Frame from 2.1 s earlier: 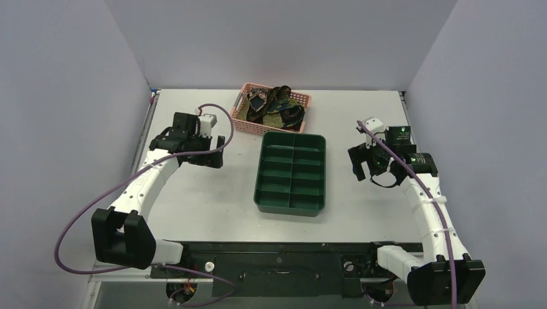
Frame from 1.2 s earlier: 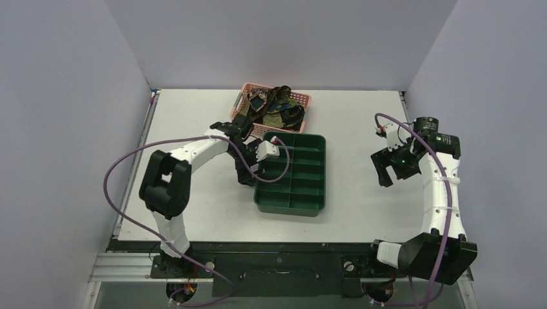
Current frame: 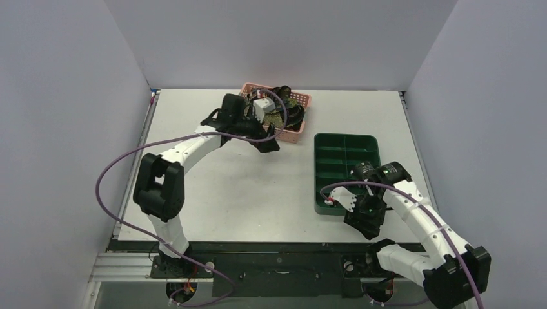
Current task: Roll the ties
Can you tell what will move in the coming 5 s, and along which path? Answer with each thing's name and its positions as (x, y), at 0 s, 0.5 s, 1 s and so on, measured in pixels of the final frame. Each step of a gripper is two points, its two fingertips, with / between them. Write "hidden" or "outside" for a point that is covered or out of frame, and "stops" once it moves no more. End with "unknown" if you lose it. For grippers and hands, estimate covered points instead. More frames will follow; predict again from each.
green compartment tray: (347, 174) (348, 163) (347, 136) (347, 121) stops
dark brown patterned tie: (277, 102) (277, 102) (277, 102) (277, 102) (277, 102) (277, 102) (277, 102) (275, 101) (264, 98) (264, 78) (250, 57)
robot's left gripper: (268, 136)/(281, 149) (237, 135)/(253, 143) (232, 132)/(249, 140) (229, 116)/(248, 122) (245, 105)/(262, 105) (265, 89)/(278, 92) (273, 100)/(278, 103) (271, 104)/(272, 105) (268, 93)/(269, 94) (265, 36)/(266, 36) (254, 11)/(255, 12)
robot's right gripper: (368, 238)/(370, 226) (350, 218)/(352, 213) (360, 161)/(363, 156) (334, 119)/(344, 112) (335, 127)/(347, 120) (340, 128)/(352, 122) (345, 130)/(357, 124) (345, 135)/(357, 129) (331, 137)/(342, 131) (321, 132)/(331, 124) (323, 130)/(334, 122)

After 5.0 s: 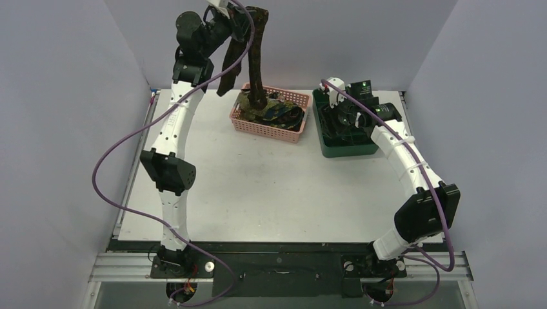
dark brown patterned tie: (249, 55) (269, 89) (283, 135) (277, 160) (273, 162) (273, 162) (273, 162) (273, 161) (263, 158) (256, 157) (260, 163)
robot's left gripper: (254, 10)/(255, 11) (278, 51)/(279, 53) (309, 101)/(309, 102) (220, 125)/(237, 122) (238, 142)/(254, 148) (293, 183)/(294, 204) (301, 195)/(301, 211) (292, 206)/(292, 207) (206, 157)/(206, 158) (178, 161)/(179, 162) (178, 162)/(178, 163)
robot's right gripper: (323, 130)/(334, 122) (340, 128)/(352, 122) (354, 142)/(366, 136) (356, 160)/(366, 154) (335, 183)/(344, 177) (337, 170)/(346, 166) (347, 173)/(357, 169) (349, 172)/(359, 168) (328, 163)/(336, 158) (288, 167)/(295, 160) (297, 171)/(298, 170)

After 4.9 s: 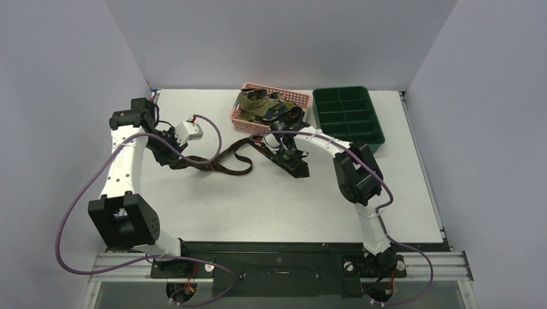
dark brown patterned tie: (256, 157) (281, 185) (305, 205) (307, 206) (308, 206) (305, 205) stops
robot's left gripper: (178, 162)/(178, 163) (183, 161)/(184, 162) (215, 181)/(216, 183) (212, 168)/(214, 183) (242, 176)/(240, 192) (236, 187)/(235, 188) (209, 188)/(209, 189) (202, 178)/(203, 185) (243, 172)/(241, 195) (265, 195)/(263, 206) (264, 202)/(262, 211)
robot's right gripper: (293, 171)/(294, 168) (348, 194)/(349, 193) (393, 210)/(393, 209) (388, 200)/(392, 193) (365, 198)/(370, 193) (367, 207)/(369, 205) (371, 204)/(372, 203) (373, 201)/(374, 200) (370, 198)/(377, 190) (368, 202)/(373, 196) (370, 204)/(374, 198)

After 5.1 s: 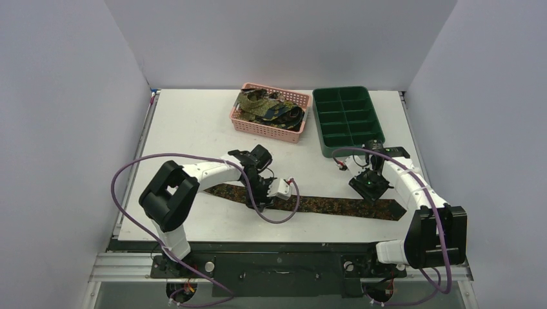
dark brown patterned tie: (303, 204) (303, 202) (303, 202) (304, 202) (304, 200) (304, 200) (305, 198) (312, 195) (319, 192) (338, 191) (363, 190)
robot's left gripper: (265, 201)/(262, 212) (266, 198)/(264, 210) (267, 193)/(265, 204) (265, 198)/(265, 199) (269, 188)/(269, 189) (265, 183)/(263, 194) (242, 134)/(254, 153) (220, 129)/(241, 140) (228, 151)/(246, 156) (225, 159)/(242, 159) (229, 162)/(244, 161)
robot's right gripper: (370, 205)/(375, 199) (370, 206)/(375, 200) (370, 207)/(375, 201) (370, 208)/(375, 203) (370, 209)/(375, 204) (371, 210)/(375, 206) (367, 212)/(369, 208) (397, 198)/(399, 194) (345, 185)/(347, 180) (347, 193)/(348, 188) (389, 197)/(391, 192)

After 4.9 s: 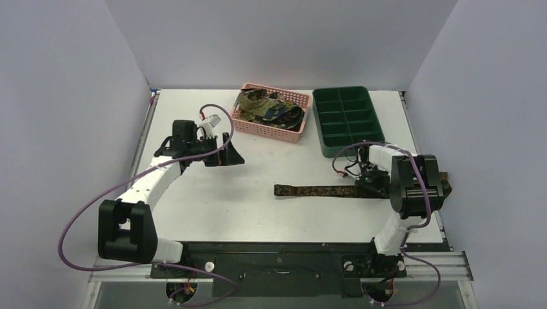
robot's left gripper: (228, 162)/(244, 160) (262, 172)/(274, 175) (297, 196)/(307, 197) (288, 188)/(296, 183) (289, 185)/(298, 181) (288, 194)/(297, 185) (285, 186)/(291, 176) (257, 166)/(265, 160) (258, 185)/(267, 180) (265, 185)/(269, 183) (266, 183)/(266, 183)
robot's right gripper: (385, 196)/(387, 192) (377, 172)/(382, 166) (369, 157)/(386, 145) (357, 157)/(376, 146) (347, 169)/(365, 161) (345, 170)/(363, 162) (343, 177)/(357, 171) (327, 172)/(329, 171) (292, 179)/(294, 179) (285, 179)/(286, 179) (281, 180)/(283, 180)

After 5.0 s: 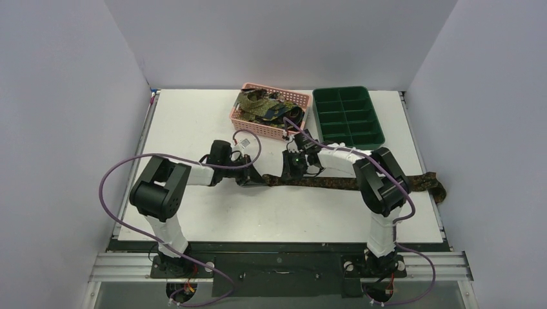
robot's left gripper: (266, 182)/(266, 182) (275, 179)/(276, 179) (278, 181)/(279, 181) (280, 184)/(283, 181) (280, 184)/(282, 182) (276, 181)/(282, 178) (267, 168)/(275, 182) (276, 181)/(280, 200) (292, 187)/(293, 195) (289, 184)/(291, 197) (283, 184)/(285, 198)
robot's right gripper: (281, 180)/(282, 180) (277, 181)/(278, 181) (284, 170)/(290, 170) (287, 178)/(293, 178) (283, 180)/(287, 180) (286, 181)/(287, 181) (290, 182)/(291, 182) (295, 185)/(296, 185) (297, 190)/(299, 190) stops

